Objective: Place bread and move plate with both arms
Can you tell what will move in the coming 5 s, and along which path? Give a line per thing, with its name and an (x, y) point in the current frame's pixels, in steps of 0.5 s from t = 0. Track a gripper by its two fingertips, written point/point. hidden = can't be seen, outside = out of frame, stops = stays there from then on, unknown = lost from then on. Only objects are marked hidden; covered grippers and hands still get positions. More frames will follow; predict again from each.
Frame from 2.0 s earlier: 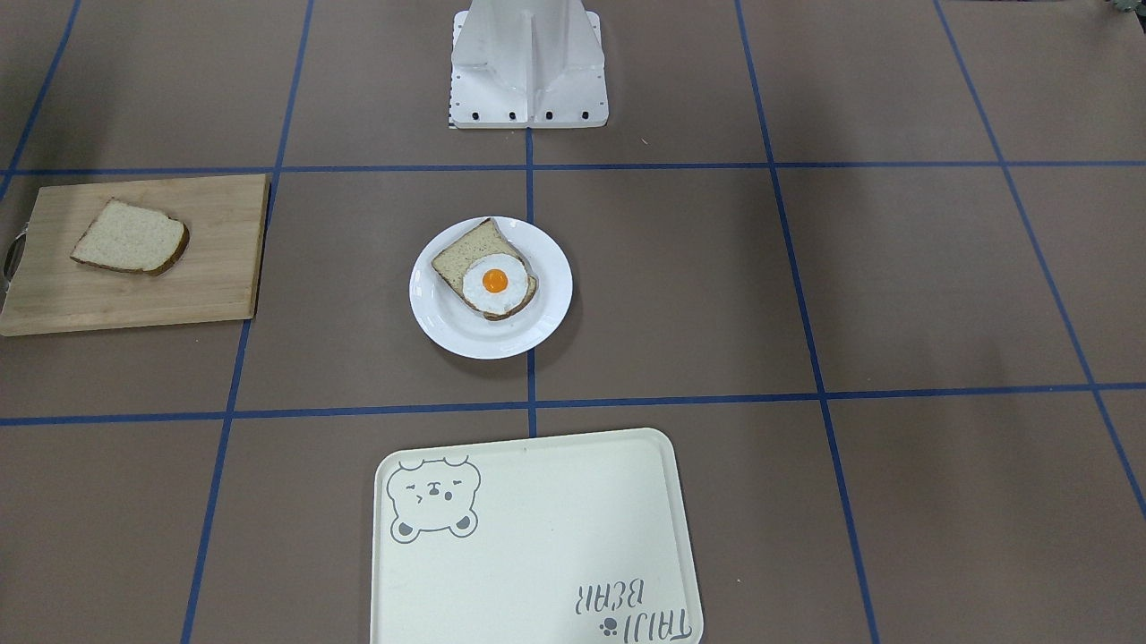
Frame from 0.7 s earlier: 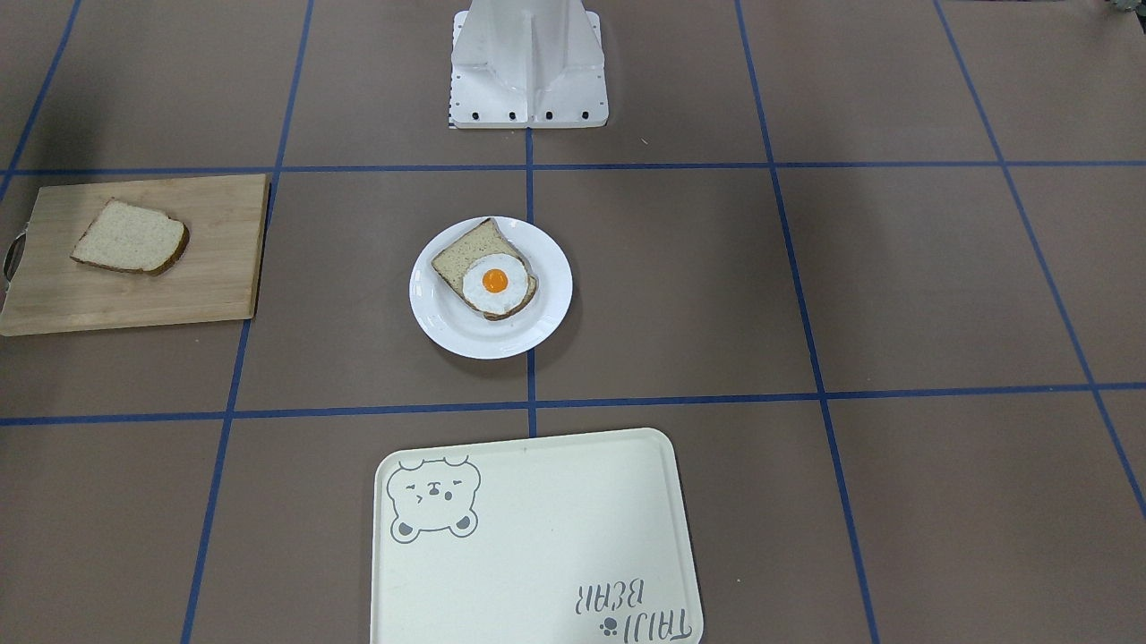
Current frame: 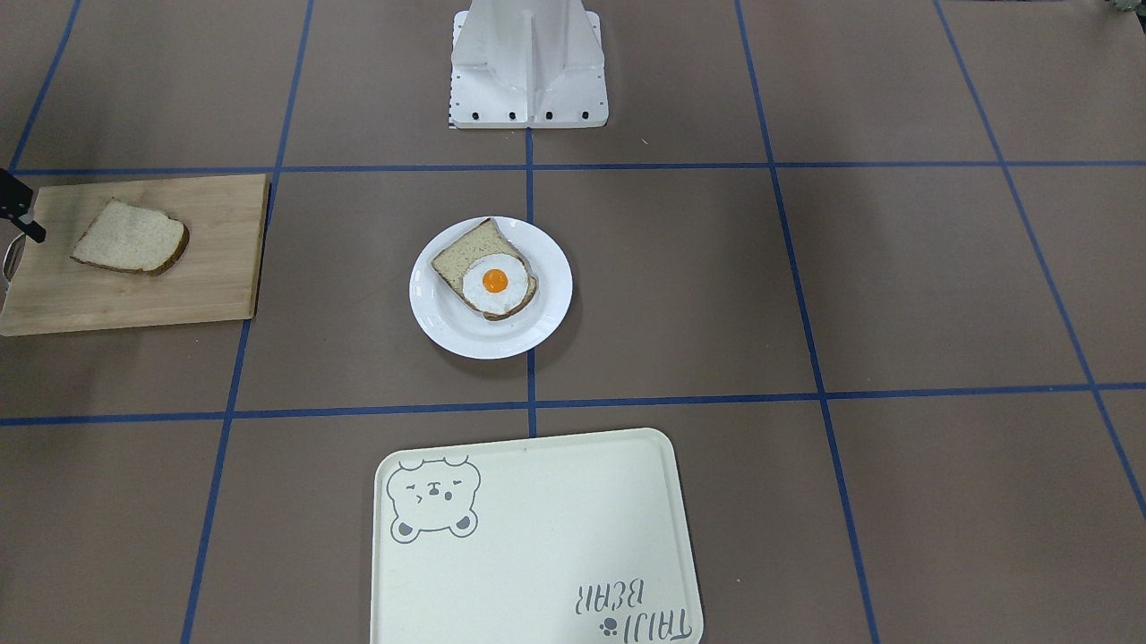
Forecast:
plain bread slice: (131, 238) (131, 238) (131, 238) (131, 238) (133, 237) (139, 236) (139, 227) (139, 215) (138, 204) (196, 239) (265, 283)
robot's right gripper: (42, 240)/outside (81, 237)/(26, 244) (105, 245)/(65, 245) (101, 244)/(66, 242) (106, 246)/(81, 246) (105, 246)/(93, 246) (102, 241)/(99, 241) (99, 223)/(97, 223) (82, 207)/(81, 208) (104, 244)/(103, 244) (198, 285)/(197, 284)

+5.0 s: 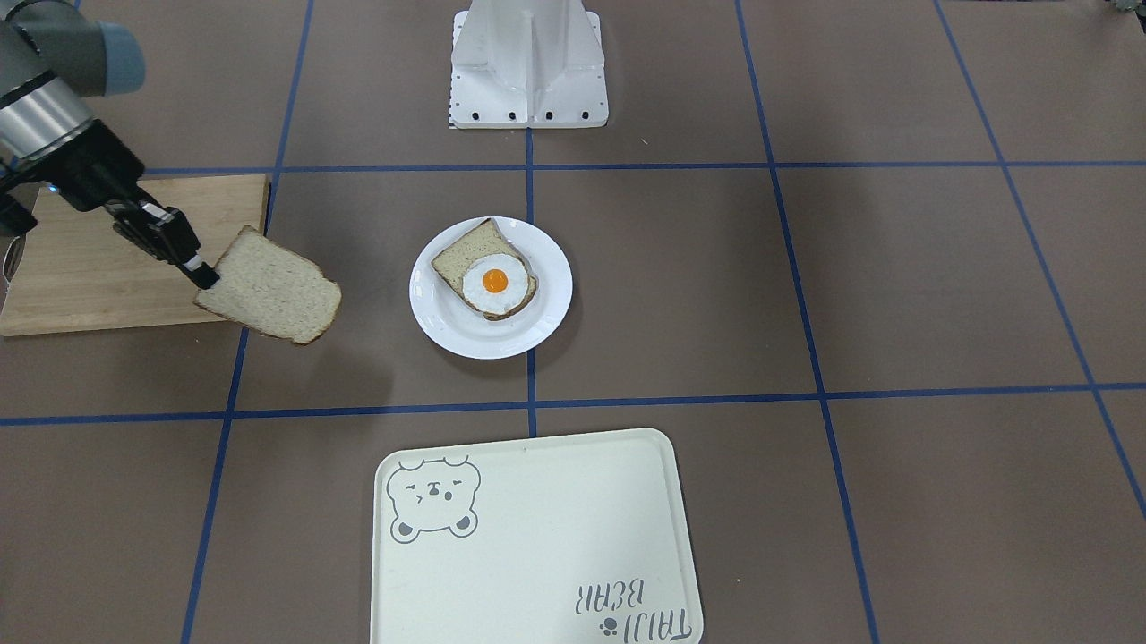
plain bread slice: (270, 286) (342, 275) (414, 265) (485, 254) stops
robot's left gripper: outside outside outside outside outside outside outside (1075, 229)/(1021, 203) (844, 249)/(795, 232) (691, 236)/(645, 223) (607, 253)/(572, 244)
robot's right gripper: (209, 285)/(207, 285) (349, 277)/(348, 276) (420, 250)/(418, 249) (445, 241)/(443, 240) (438, 248)/(435, 247) (431, 266)/(390, 249) (318, 316)/(253, 299) (79, 339)/outside outside outside outside

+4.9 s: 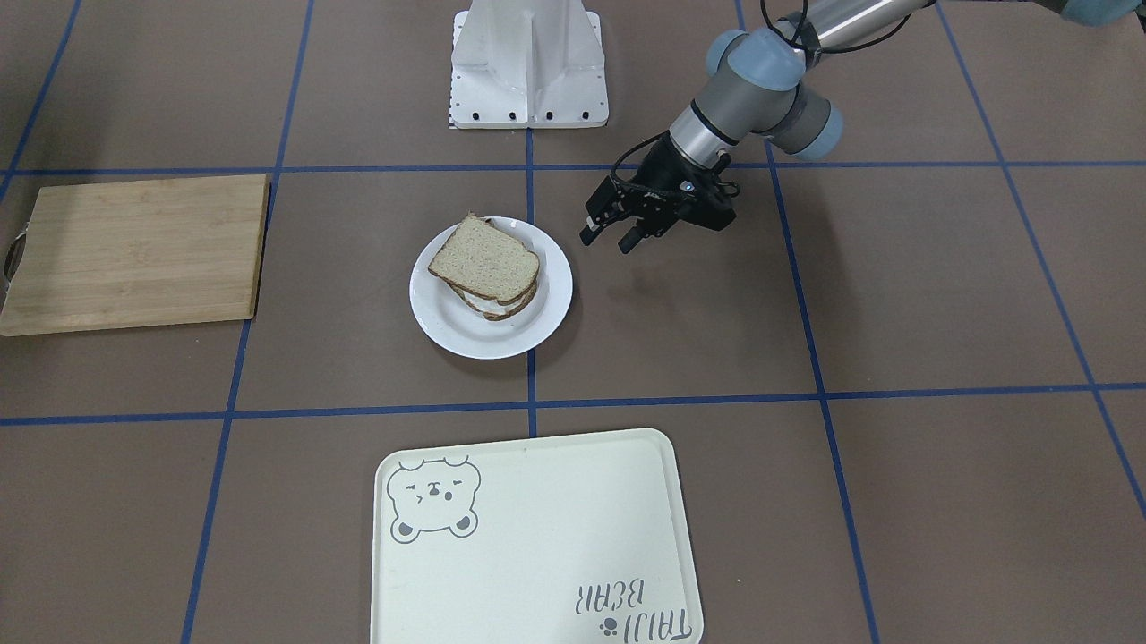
plain bread slice: (485, 259) (483, 259) (482, 259) (480, 259) (479, 261) (476, 261) (469, 258) (468, 276) (468, 294) (481, 381) (502, 499)
white round plate: (491, 286) (489, 287) (488, 287) (487, 288) (486, 288) (483, 288) (478, 286) (479, 304) (480, 321) (496, 404) (520, 515)
bread slice with fried egg: (485, 270) (484, 270) (483, 270) (482, 270) (481, 271) (478, 272) (473, 269) (473, 286) (474, 304) (487, 387) (505, 499)
robot's left gripper: (619, 251)/(581, 241) (581, 260)/(558, 255) (557, 263)/(544, 260) (549, 260)/(538, 258) (548, 263)/(537, 260) (540, 261)/(532, 259) (533, 254)/(531, 254) (524, 243)/(523, 242) (518, 253)/(517, 252) (547, 338)/(546, 338) (558, 449)/(557, 450)

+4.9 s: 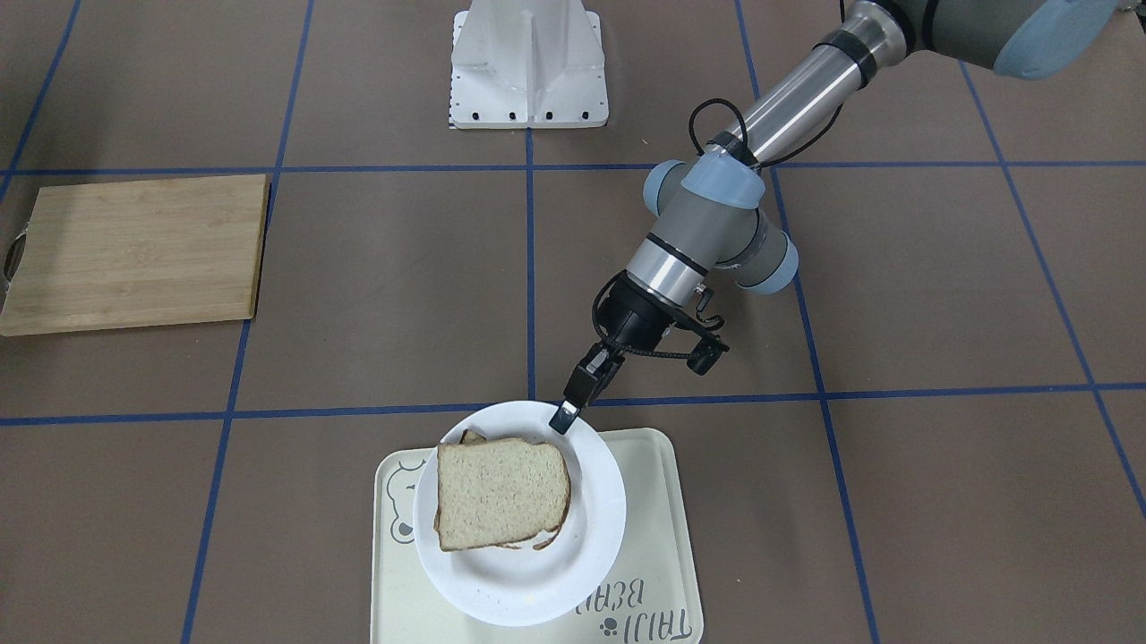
plain bread slice: (501, 494) (504, 522) (506, 550) stops
white round plate: (519, 512) (524, 530) (529, 548) stops
bread slice with fried egg: (505, 494) (507, 518) (510, 543) stops
robot's left gripper: (557, 430)/(555, 431) (565, 488)/(564, 490) (548, 471)/(542, 476) (566, 416)/(533, 427) (594, 364)/(540, 362) (732, 323)/(659, 312) (979, 315)/(890, 297) outside/(1133, 263) outside outside outside

